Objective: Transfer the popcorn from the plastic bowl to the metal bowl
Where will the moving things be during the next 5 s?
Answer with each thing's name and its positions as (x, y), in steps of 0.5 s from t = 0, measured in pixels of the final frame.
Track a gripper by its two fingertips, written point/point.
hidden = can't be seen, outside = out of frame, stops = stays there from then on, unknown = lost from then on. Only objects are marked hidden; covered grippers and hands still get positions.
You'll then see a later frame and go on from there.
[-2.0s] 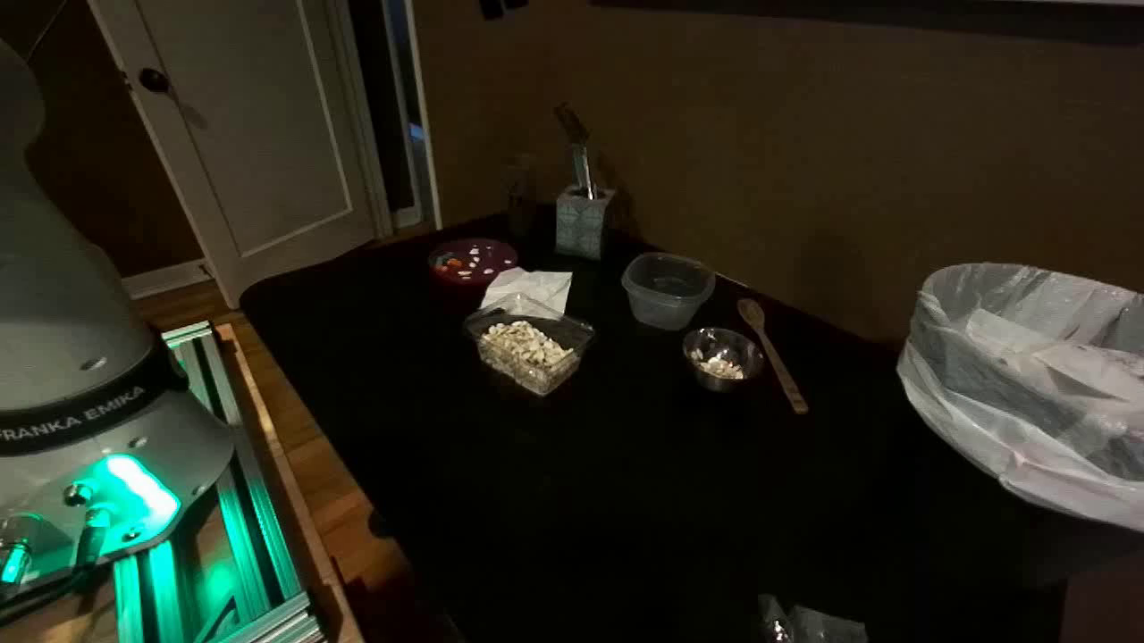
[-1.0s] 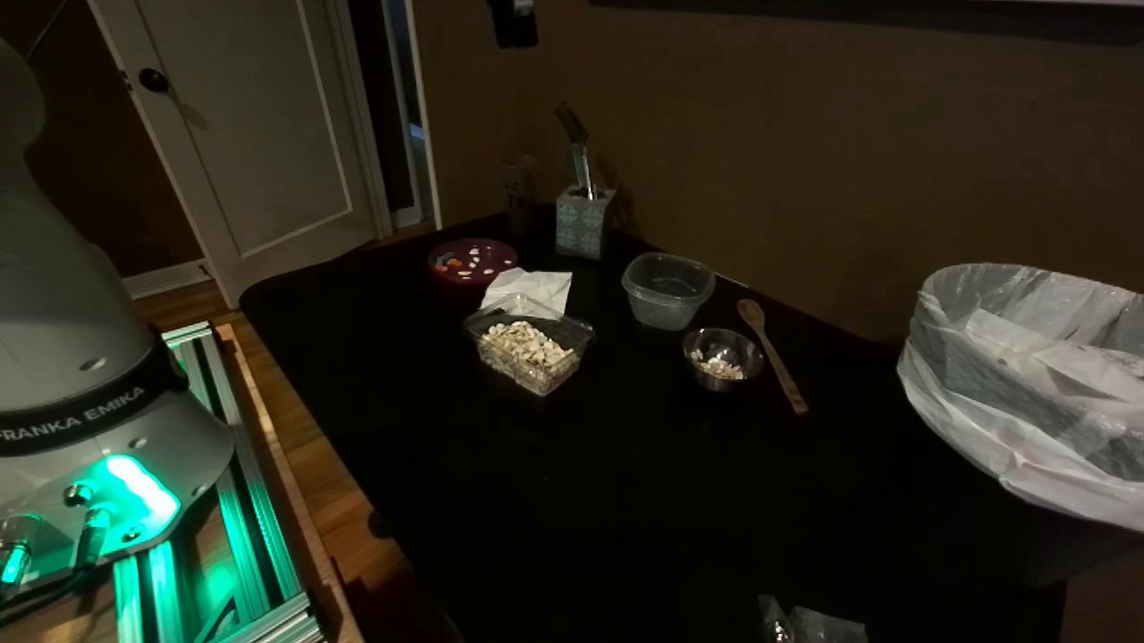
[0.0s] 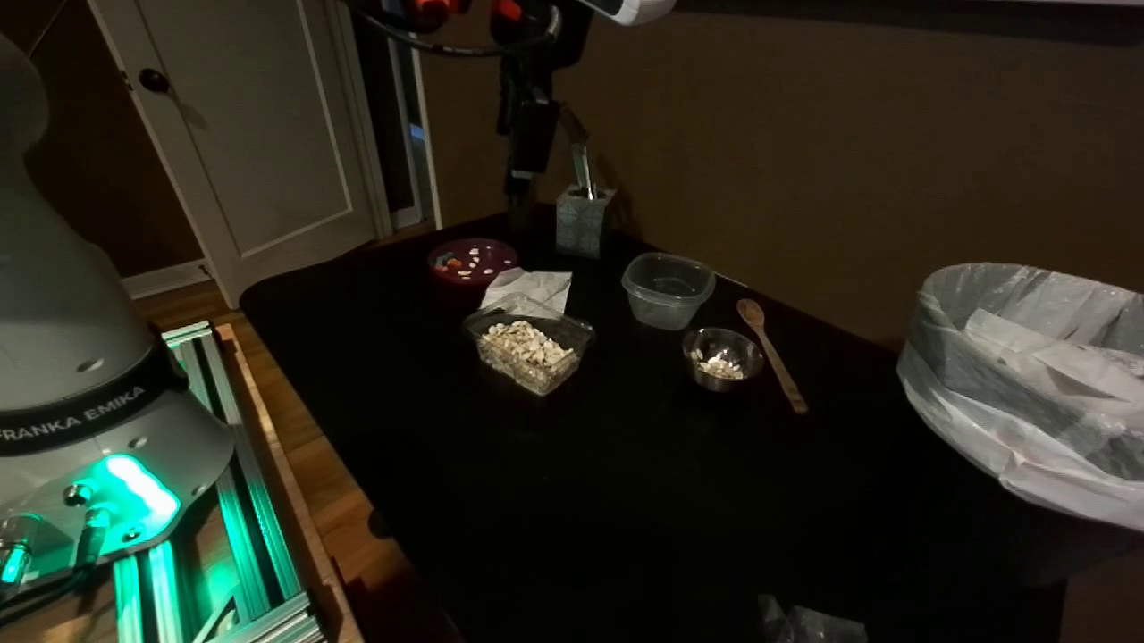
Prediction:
gripper: (515, 193)/(507, 139) (536, 213)/(542, 149) (580, 283)/(600, 210) (586, 279)/(605, 205) (563, 293)/(570, 222) (516, 318)/(522, 248) (519, 302)/(520, 231) (510, 323)/(503, 255) (522, 341)/(517, 274) (524, 351)/(517, 286) (539, 379)/(532, 317)

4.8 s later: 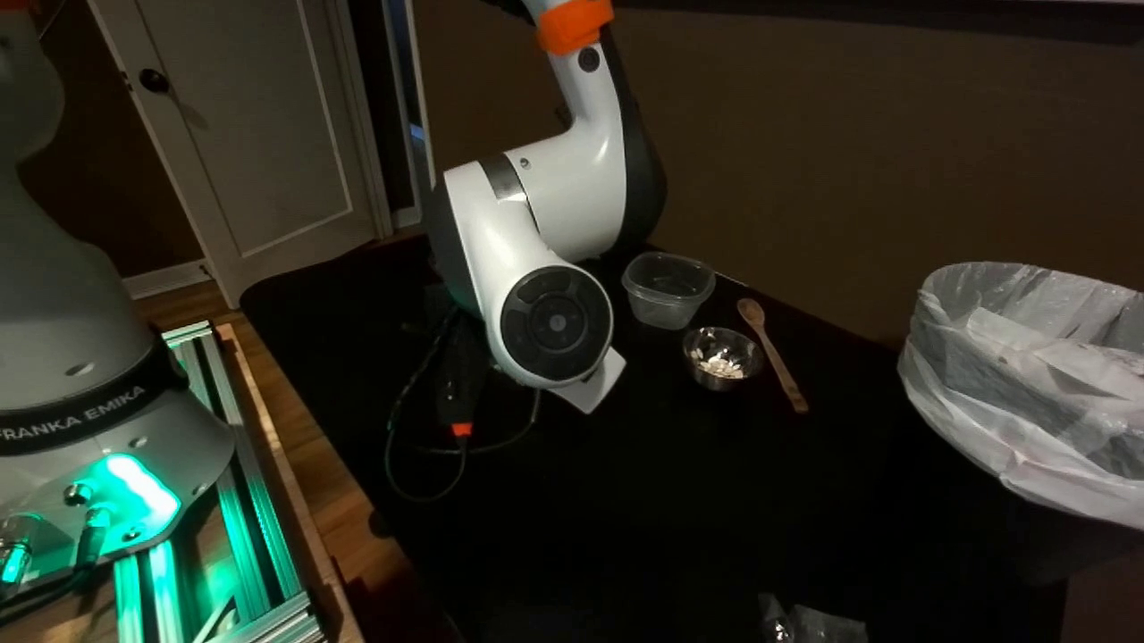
gripper: (528, 370)/(520, 307) (554, 385)/(547, 323) (555, 389)/(549, 327) (552, 383)/(547, 321) (532, 375)/(529, 312) (528, 365)/(525, 303) (527, 367)/(524, 304) (535, 367)/(532, 305) (542, 365)/(538, 303) (542, 365)/(537, 305) (543, 354)/(539, 322)

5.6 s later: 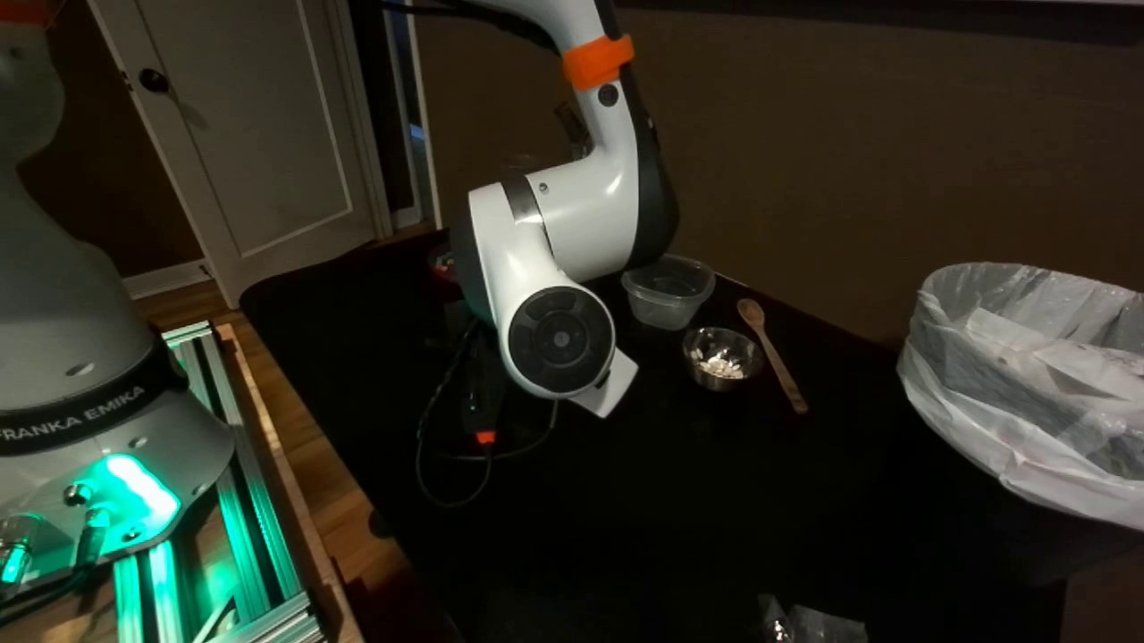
gripper: (543, 346)/(542, 344) (551, 338)/(550, 335) (512, 324)/(511, 322) (525, 338)/(525, 335) (571, 323)/(571, 321) (660, 334)/(661, 331) (698, 352)/(698, 349) (704, 336)/(704, 333) (703, 339)/(703, 336) (712, 338)/(711, 335) (703, 343)/(701, 340)

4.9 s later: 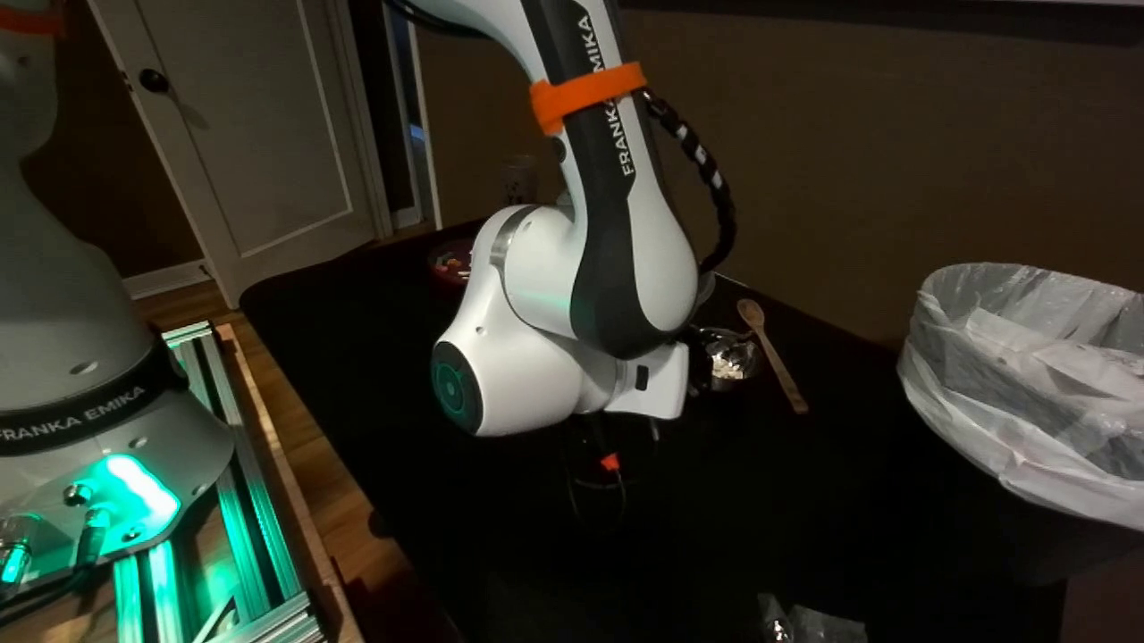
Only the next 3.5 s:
gripper: (707, 338)/(705, 335) (672, 350)/(671, 347) (606, 333)/(605, 330) (538, 305)/(537, 302) (538, 331)/(537, 329) (551, 347)/(550, 344) (553, 354)/(551, 352) (558, 374)/(544, 342)

